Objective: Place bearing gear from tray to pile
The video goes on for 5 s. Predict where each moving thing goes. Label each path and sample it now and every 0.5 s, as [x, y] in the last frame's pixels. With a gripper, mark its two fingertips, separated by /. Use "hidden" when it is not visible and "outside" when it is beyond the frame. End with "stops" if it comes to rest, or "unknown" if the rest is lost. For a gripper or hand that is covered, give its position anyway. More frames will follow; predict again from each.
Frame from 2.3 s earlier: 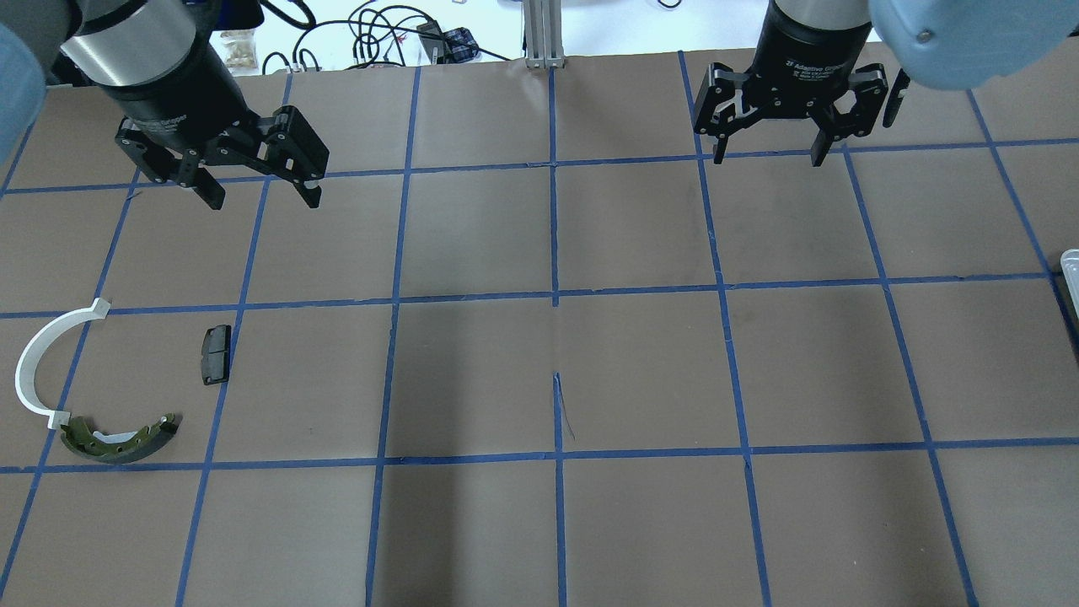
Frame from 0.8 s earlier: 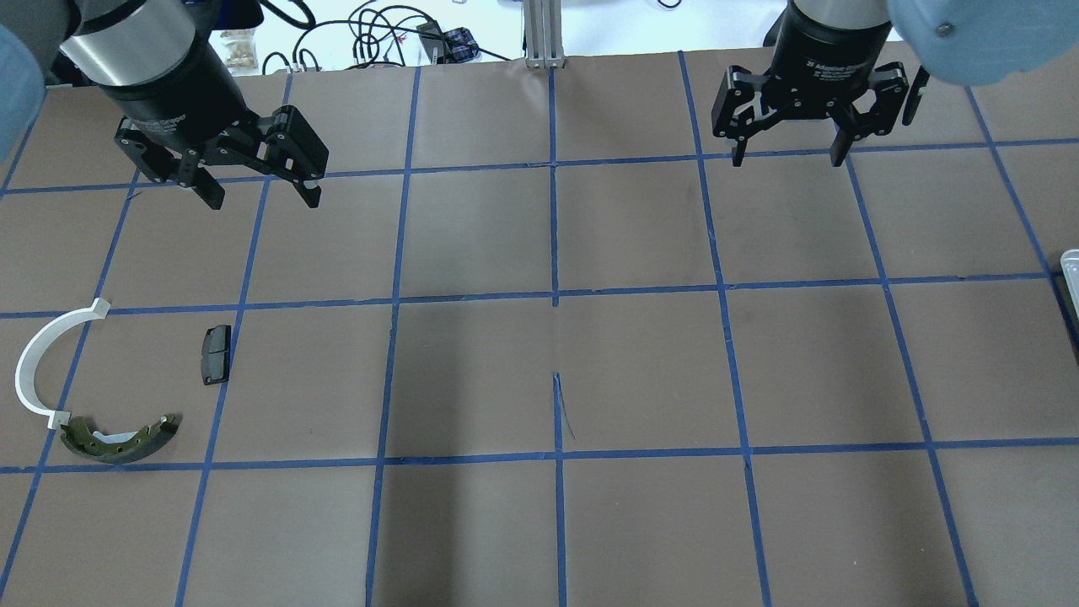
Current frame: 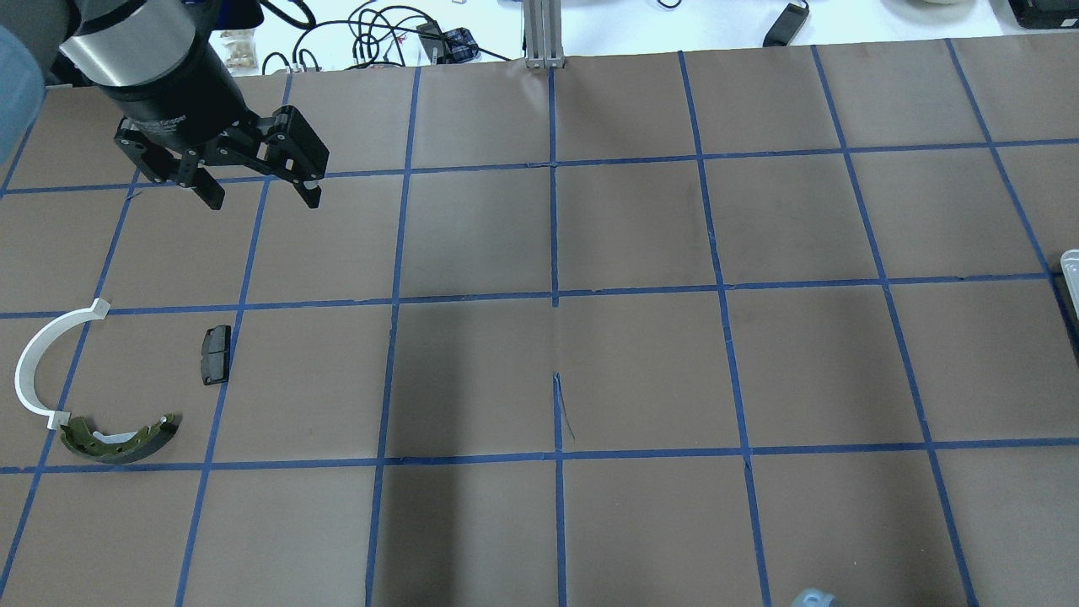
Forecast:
robot's right gripper: outside outside outside outside outside outside outside outside outside [990, 242]/[1005, 237] [789, 226]/[806, 226]

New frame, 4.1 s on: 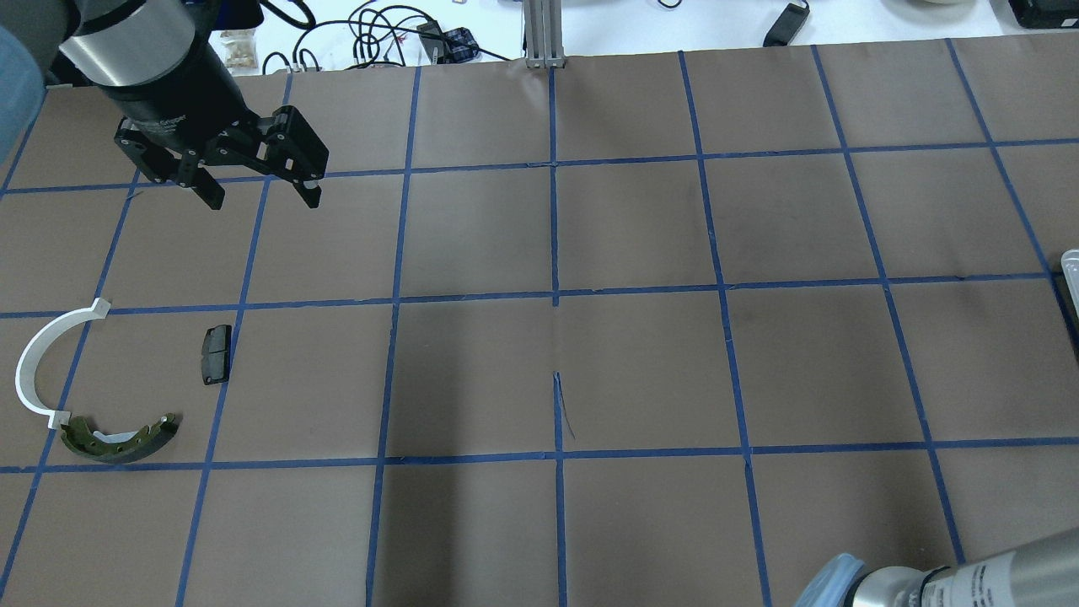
small black bearing gear: hidden hidden [710, 229] [576, 259] [544, 281] stops
robot's left gripper: [226, 203]/[314, 201] [226, 204]/[314, 201] [227, 204]/[315, 202] [226, 204]/[315, 201] [226, 204]/[315, 201] [232, 207]/[319, 204] [333, 214]/[412, 211] [448, 244]/[516, 243] [504, 279]/[566, 274] [503, 286]/[561, 283] [511, 278]/[568, 274]
robot's right gripper: outside [938, 234]/[954, 230] [742, 227]/[759, 228] [577, 254]/[591, 258] [537, 270]/[562, 278] [612, 221]/[657, 231] [833, 185]/[886, 184] [1054, 220]/outside outside outside outside

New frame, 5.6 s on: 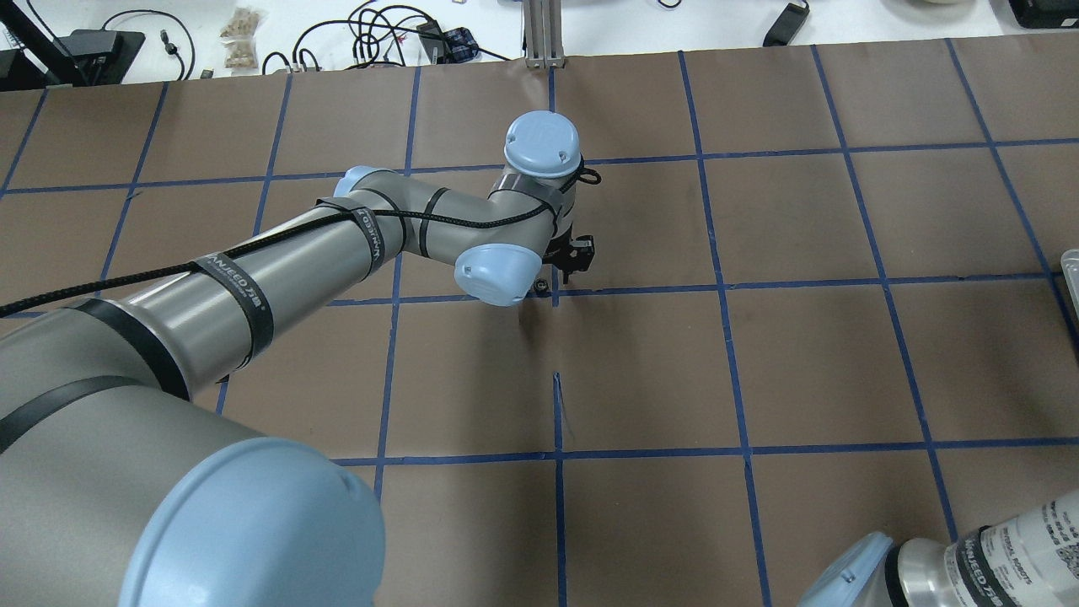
small black bearing gear: [541, 287] [541, 287] [515, 277] [429, 272] [313, 282] [204, 297] [144, 329] [148, 357] stops
small black bearing gear: hidden hidden [1035, 258] [921, 254] [736, 268] [573, 292] [547, 303] stops
robot's left gripper: [520, 280]/[563, 277] [530, 285]/[551, 284] [528, 282]/[543, 281] [427, 267]/[442, 269] [308, 283]/[323, 285] [199, 297]/[214, 300] [133, 331]/[147, 334] [135, 343]/[163, 345] [179, 306]/[234, 309] [340, 268]/[399, 267] [457, 267]/[517, 262]
robot's right gripper: outside outside outside [917, 250]/[936, 253] [721, 262]/[737, 268] [570, 291]/[584, 299] [543, 299]/[558, 309] [610, 210]/[669, 235] [776, 149]/[864, 162] [805, 146]/[901, 150] [751, 145]/[844, 147]

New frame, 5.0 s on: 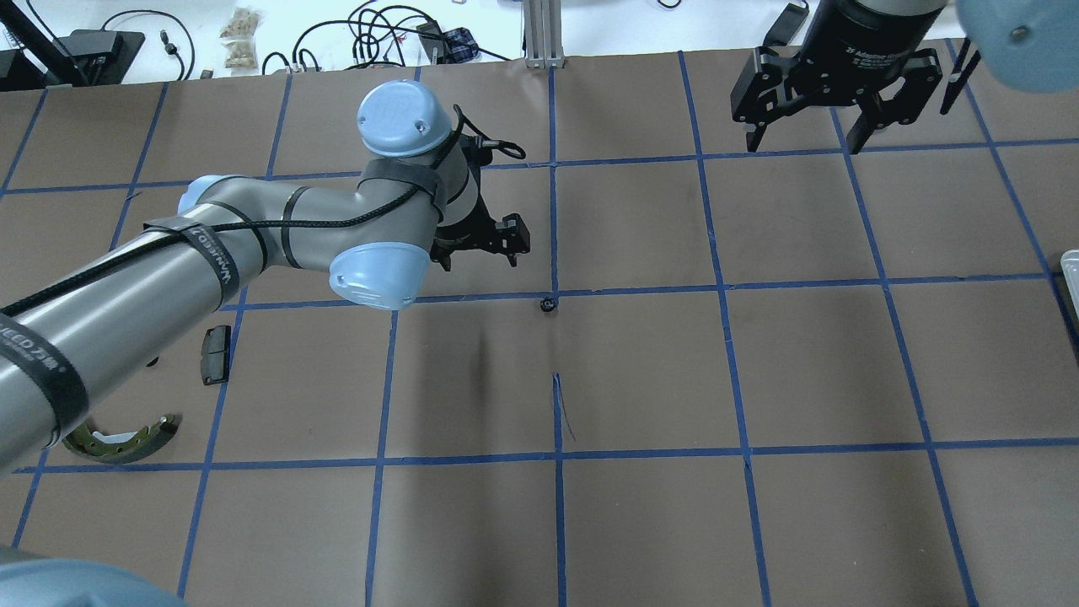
small black bearing gear: [548, 303] [548, 303] [548, 303] [548, 303] [548, 303] [548, 303] [548, 303] [534, 293] [430, 274] [305, 280] [228, 300]
robot's left gripper: [450, 266]/[510, 261] [503, 297]/[562, 288] [519, 316]/[577, 306] [522, 303]/[579, 293] [520, 303]/[567, 297] [525, 310]/[569, 305] [540, 308]/[562, 305] [534, 296]/[548, 294] [423, 272]/[438, 270] [300, 285]/[315, 286] [221, 305]/[236, 307]

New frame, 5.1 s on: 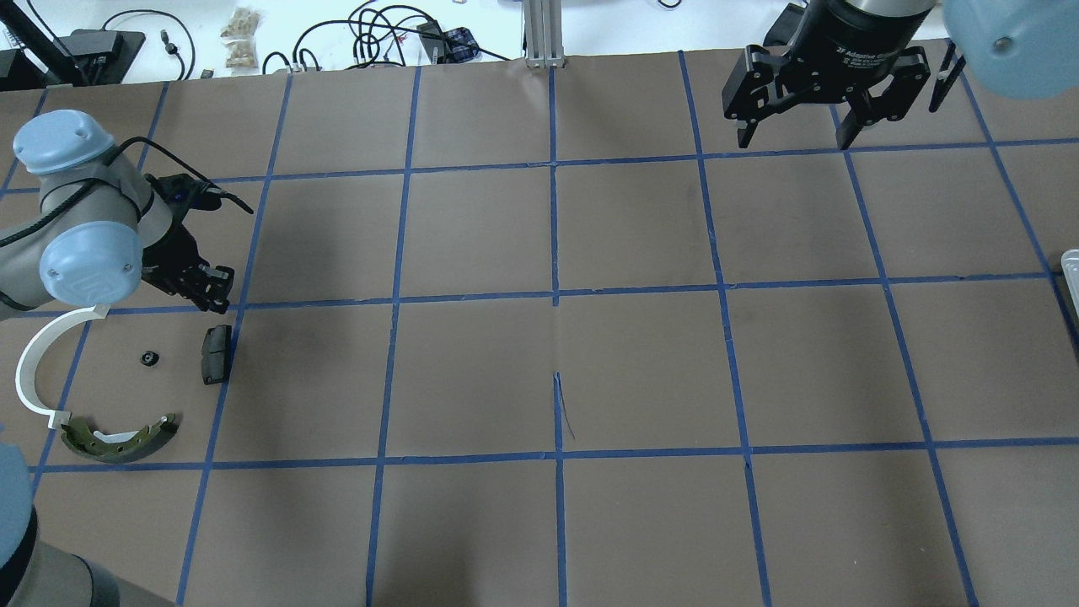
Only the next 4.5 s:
small black bearing gear: [214, 303] [153, 334] [148, 339] [157, 337] [163, 342] stops
robot's left gripper: [209, 308]/[223, 310] [144, 338]/[157, 340] [142, 343]/[156, 344] [150, 340]/[163, 342] [147, 338]/[173, 341] [134, 302]/[188, 308] [185, 241]/[250, 243] [214, 193]/[295, 190] [197, 173]/[285, 169] [224, 171]/[312, 167]

